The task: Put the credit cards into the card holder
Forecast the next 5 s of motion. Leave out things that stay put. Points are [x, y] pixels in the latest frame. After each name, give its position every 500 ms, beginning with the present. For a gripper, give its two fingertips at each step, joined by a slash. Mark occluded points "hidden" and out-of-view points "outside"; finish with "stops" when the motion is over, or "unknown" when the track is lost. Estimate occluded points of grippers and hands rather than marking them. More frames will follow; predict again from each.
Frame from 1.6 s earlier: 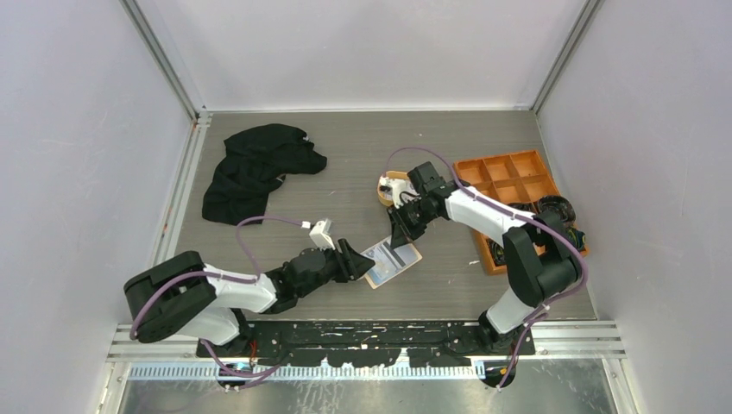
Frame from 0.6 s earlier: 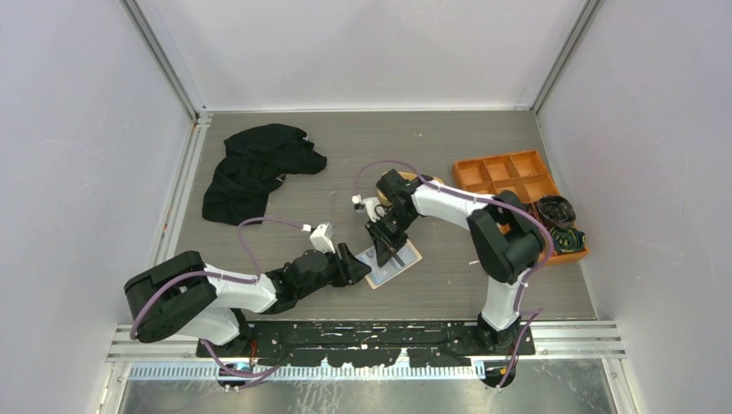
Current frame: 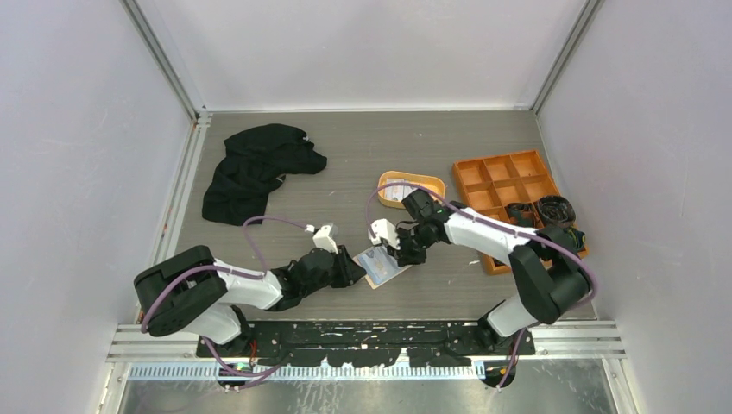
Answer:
robot's right gripper: [398, 265]/[398, 263] [392, 263]/[391, 261] [387, 264]/[386, 263] [383, 272]/[383, 270] [381, 270]/[381, 268] [382, 259]/[382, 257] [378, 258]/[379, 256] [382, 251]/[383, 249] [382, 264]/[383, 263] stops

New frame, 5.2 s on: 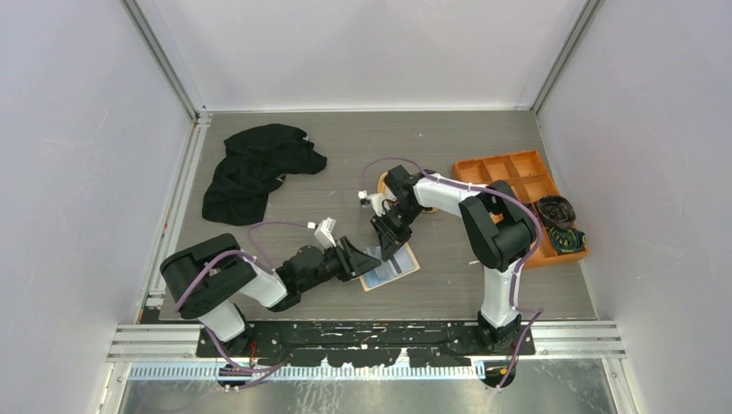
orange oval tray: [412, 191] [412, 191] [412, 191] [412, 191] [412, 191] [410, 190] [406, 190] [403, 191] [403, 191] [399, 192] [395, 193]
silver credit card: hidden hidden [398, 190] [398, 190] [398, 190] [396, 190] [391, 192] [388, 192] [388, 192] [385, 193] [382, 195]
robot's left gripper: [374, 263]/[380, 261] [385, 255]/[393, 254] [388, 254]/[397, 254] [340, 217]/[367, 226] [336, 231]/[360, 240] stops
robot's right gripper: [384, 259]/[386, 258] [392, 241]/[395, 239] [412, 208]/[431, 192] [392, 193]/[412, 186] [398, 181]/[410, 184] [394, 180]/[404, 185] [386, 182]/[395, 186] [385, 183]/[394, 186] [382, 185]/[398, 189] [370, 184]/[380, 189] [371, 189]/[382, 192]

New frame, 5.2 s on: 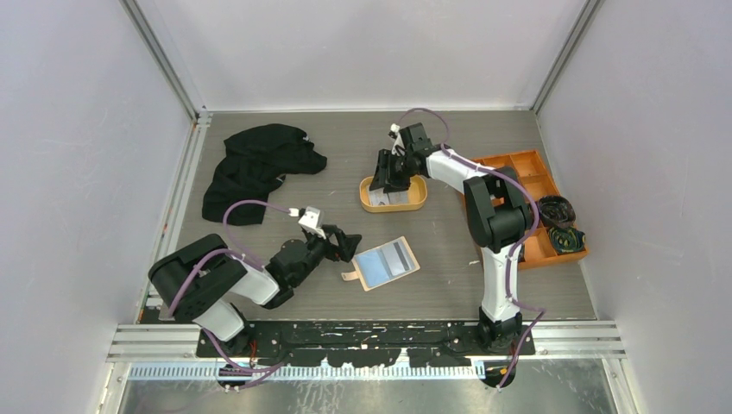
orange oval tray: [393, 193] [393, 193] [393, 193] [390, 192] [387, 191] [387, 191] [387, 191] [388, 197] [388, 204] stops
silver credit card: [381, 196] [381, 196] [380, 195] [377, 194] [374, 193] [373, 192] [373, 192] [373, 199] [373, 206] stops
robot's left gripper: [337, 225]/[360, 234] [335, 208]/[349, 207] [347, 209]/[360, 207] [354, 209]/[366, 208] [348, 213]/[361, 213] [348, 197]/[360, 194] [354, 190]/[356, 189] [357, 200]/[358, 200] [357, 206]/[358, 206] stops
robot's right gripper: [372, 189]/[384, 191] [376, 190]/[389, 190] [374, 189]/[386, 191] [367, 188]/[376, 191] [366, 185]/[374, 190] [369, 186]/[378, 190] [373, 188]/[384, 191] [374, 190]/[385, 194] [371, 198]/[378, 200] stops

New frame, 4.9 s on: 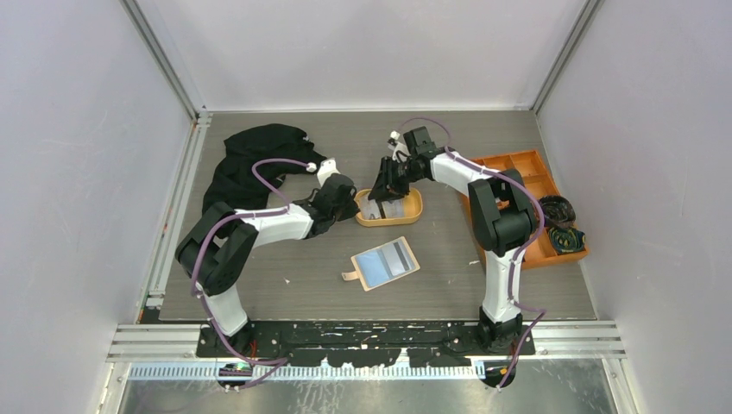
silver credit card: [390, 207] [392, 209] [393, 210] [395, 210] [396, 210] [396, 209] [395, 206] [393, 214] [380, 242] [380, 256] [381, 264]
robot's left gripper: [355, 206]/[357, 206] [356, 207]/[358, 207] [357, 208]/[359, 207] [359, 208]/[360, 208] [359, 209]/[364, 208] [357, 204]/[364, 203] [340, 210]/[359, 212] [359, 239]/[369, 248] [370, 251]/[375, 258] [371, 255]/[372, 257] [375, 262]/[376, 262]
robot's right gripper: [368, 199]/[375, 201] [365, 204]/[369, 206] [369, 209]/[376, 212] [371, 205]/[376, 208] [380, 200]/[383, 203] [386, 200]/[387, 201] [401, 191]/[401, 191] [395, 207]/[395, 207] [380, 233]/[380, 233] [380, 249]/[380, 249] [382, 258]/[381, 257]

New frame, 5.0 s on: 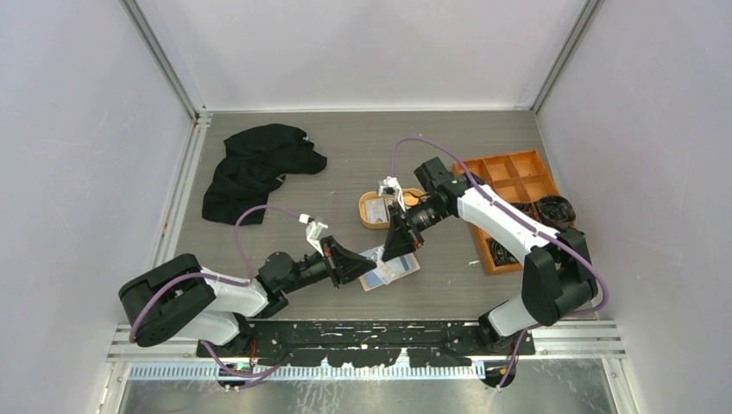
silver credit card: [381, 264] [376, 265] [371, 266] [362, 266] [357, 266] [358, 268] [365, 274] [378, 260] [375, 260] [376, 267] [377, 268]
robot's left gripper: [375, 261]/[375, 262] [367, 262]/[367, 263] [364, 267]/[364, 267] [352, 263]/[352, 264] [348, 263]/[348, 263] [351, 265]/[351, 266] [356, 269]/[356, 269] [370, 259]/[370, 259] [366, 258]/[366, 258] [367, 265]/[368, 264] [366, 264]/[366, 264]
robot's right gripper: [382, 259]/[381, 257] [398, 266]/[394, 241] [412, 277]/[404, 247] [414, 278]/[406, 249] [415, 279]/[406, 250] [418, 278]/[409, 249] [423, 278]/[413, 250] [429, 285]/[418, 258] [424, 277]/[416, 251] stops

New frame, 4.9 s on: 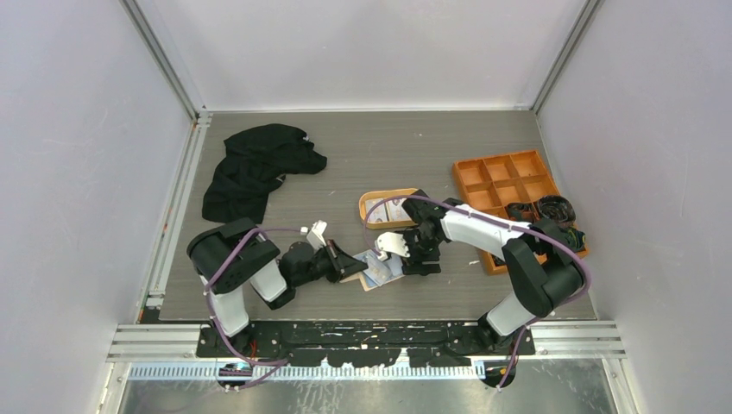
robot's left gripper: [366, 265]/[366, 264] [368, 265]/[368, 264] [371, 265]/[371, 265] [370, 264]/[371, 264] [370, 262]/[370, 262] [369, 262]/[369, 262] [371, 261]/[371, 261] [375, 262]/[375, 261] [377, 263]/[378, 262] [380, 262]/[380, 261] [382, 259]/[382, 258]

